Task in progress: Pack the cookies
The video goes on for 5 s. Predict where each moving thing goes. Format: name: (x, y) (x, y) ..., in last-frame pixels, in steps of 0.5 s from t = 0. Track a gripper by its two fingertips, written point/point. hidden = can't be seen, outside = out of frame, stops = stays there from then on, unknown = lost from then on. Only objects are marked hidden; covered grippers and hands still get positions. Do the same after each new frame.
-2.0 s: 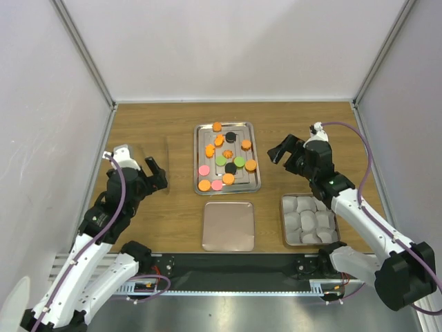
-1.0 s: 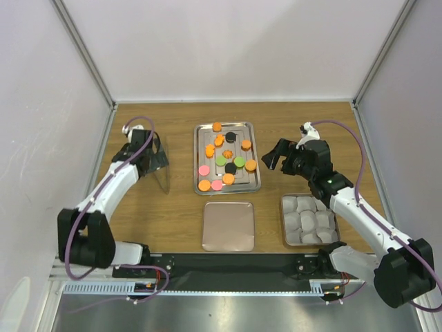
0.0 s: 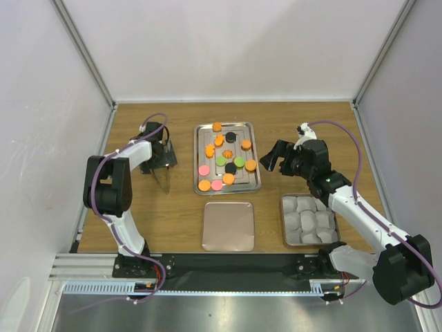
metal tongs: (160, 165) (160, 165) (160, 169) (160, 169) (161, 169) (160, 166) (161, 162) (175, 160) (201, 169) (215, 178) (220, 179)
robot's left gripper: (150, 172)/(171, 166) (153, 173)/(169, 168) (153, 175)/(170, 170) (148, 169)/(167, 164) (152, 179)/(171, 173) (156, 178)/(167, 174) (154, 169)/(165, 166) (166, 165)/(177, 165) (195, 173)/(205, 176) (207, 180)/(216, 184) (209, 180)/(220, 184)

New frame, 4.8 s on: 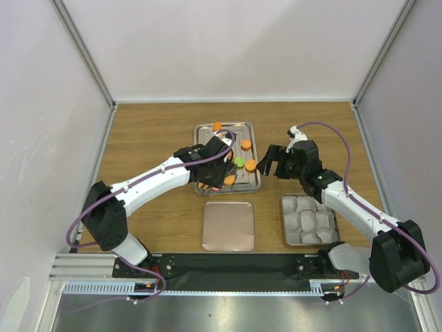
metal tongs: (220, 178) (221, 179) (221, 179) (221, 176) (241, 176) (263, 193) (269, 206) (270, 210) (271, 209) (271, 208) (242, 189)
black round cookie: (231, 168) (231, 168) (231, 168) (233, 164) (257, 162) (284, 182) (290, 197) (291, 201) (289, 203) stops
robot's left gripper: (209, 180)/(219, 184) (210, 181)/(221, 185) (212, 181)/(220, 184) (212, 178)/(220, 181) (228, 175)/(235, 179) (256, 194)/(263, 200) (261, 206)/(267, 213) (261, 208)/(268, 215) (261, 206)/(268, 215) (261, 205)/(268, 214) (245, 176)/(254, 183)
robot's right gripper: (257, 166)/(277, 168) (257, 166)/(277, 168) (257, 166)/(277, 168) (259, 164)/(279, 166) (286, 145)/(308, 151) (308, 144)/(330, 155) (306, 145)/(328, 156) (305, 146)/(327, 156) stops

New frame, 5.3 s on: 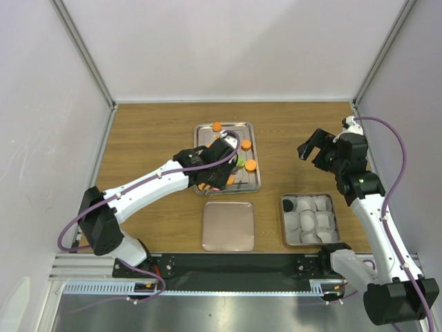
metal tongs: (222, 177) (220, 181) (219, 185) (218, 188) (218, 186) (241, 181) (274, 193) (288, 207) (290, 208) (288, 206) (259, 191)
orange round cookie: (229, 179) (229, 179) (229, 179) (228, 178) (227, 176) (254, 169) (290, 183) (304, 199) (305, 202) stops
robot's left gripper: (212, 178)/(222, 183) (209, 179)/(220, 184) (207, 184)/(218, 190) (206, 189)/(217, 194) (207, 190)/(215, 194) (229, 179)/(236, 183) (271, 197)/(278, 203) (280, 206)/(286, 213) (278, 206)/(286, 214) (278, 205)/(286, 214) (259, 184)/(269, 191)
robot's right gripper: (299, 148)/(321, 157) (298, 149)/(319, 158) (297, 150)/(319, 158) (297, 150)/(319, 158) (297, 150)/(318, 158) (300, 145)/(321, 154) (316, 135)/(339, 146) (318, 135)/(341, 147) (317, 135)/(340, 147) (315, 137)/(338, 148) (312, 137)/(334, 148)

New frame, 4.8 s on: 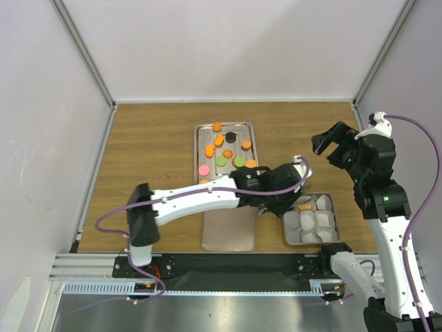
metal tongs: (285, 203) (229, 177) (211, 186) (210, 189) (209, 191) (209, 193) (209, 194) (208, 195) (207, 196) (210, 190) (233, 181)
pink round cookie: hidden (217, 185) (217, 185) (217, 185) (217, 184) (217, 184) (217, 184) (217, 184) (217, 183) (221, 177) (245, 170)
robot's left gripper: (277, 201)/(285, 209) (217, 177)/(227, 182) (199, 187)/(210, 191) (198, 191)/(209, 195) (196, 192)/(208, 196) (196, 194)/(207, 198) (197, 195)/(207, 198) (195, 197)/(205, 201) (195, 199)/(205, 203) (199, 193)/(207, 196) (221, 179)/(229, 183)
robot's right gripper: (314, 137)/(337, 148) (302, 142)/(325, 152) (292, 146)/(314, 154) (291, 148)/(313, 156) (291, 148)/(313, 156) (291, 149)/(313, 157) (291, 150)/(312, 158) (291, 150)/(313, 158) (292, 151)/(313, 159) (292, 151)/(313, 159) (293, 143)/(316, 151)

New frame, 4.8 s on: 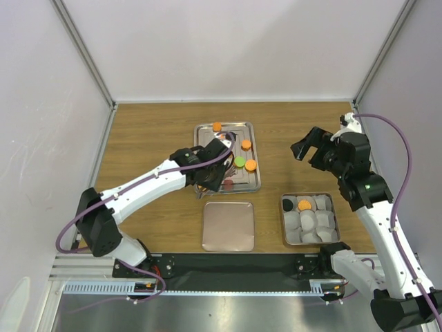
metal tongs: (218, 181) (265, 183) (296, 194) (306, 204) (309, 206) (309, 206) (305, 204) (247, 192) (207, 187) (197, 190) (196, 194)
pink round cookie: (229, 169) (279, 174) (310, 186) (320, 197) (323, 201) stops
robot's left gripper: (209, 183)/(217, 186) (258, 177)/(266, 182) (290, 198)/(297, 204) (297, 206)/(303, 213) (298, 206)/(305, 213) (297, 204)/(305, 212) (293, 203)/(302, 211) (240, 190)/(250, 195) (189, 191)/(199, 193) (185, 194)/(197, 197) (186, 197)/(198, 199)
robot's right gripper: (293, 146)/(315, 154) (299, 137)/(321, 146) (316, 129)/(339, 141) (316, 131)/(339, 144) (314, 132)/(337, 144) (312, 133)/(335, 145) (310, 134)/(332, 145) (297, 138)/(318, 148) (285, 143)/(305, 152) stops

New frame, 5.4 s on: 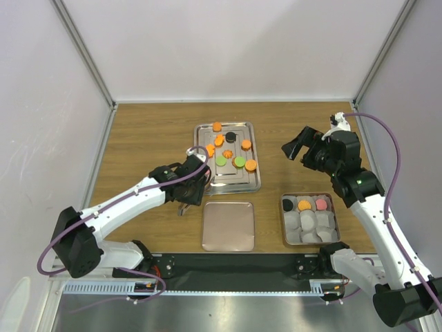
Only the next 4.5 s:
metal tongs: (196, 194) (198, 190) (214, 183) (238, 184) (265, 199) (275, 213) (278, 218) (277, 220) (277, 219) (276, 216)
orange round cookie: (204, 185) (206, 178) (224, 171) (251, 173) (280, 191) (292, 206) (294, 212) (292, 216) (292, 219) (290, 223)
robot's left gripper: (186, 198)/(197, 201) (189, 194)/(197, 196) (203, 183)/(211, 186) (231, 184)/(238, 187) (259, 201)/(266, 207) (266, 214)/(273, 220) (267, 217)/(274, 224) stops
robot's right gripper: (283, 147)/(304, 155) (284, 146)/(304, 155) (285, 146)/(306, 154) (287, 143)/(309, 151) (295, 140)/(317, 149) stops

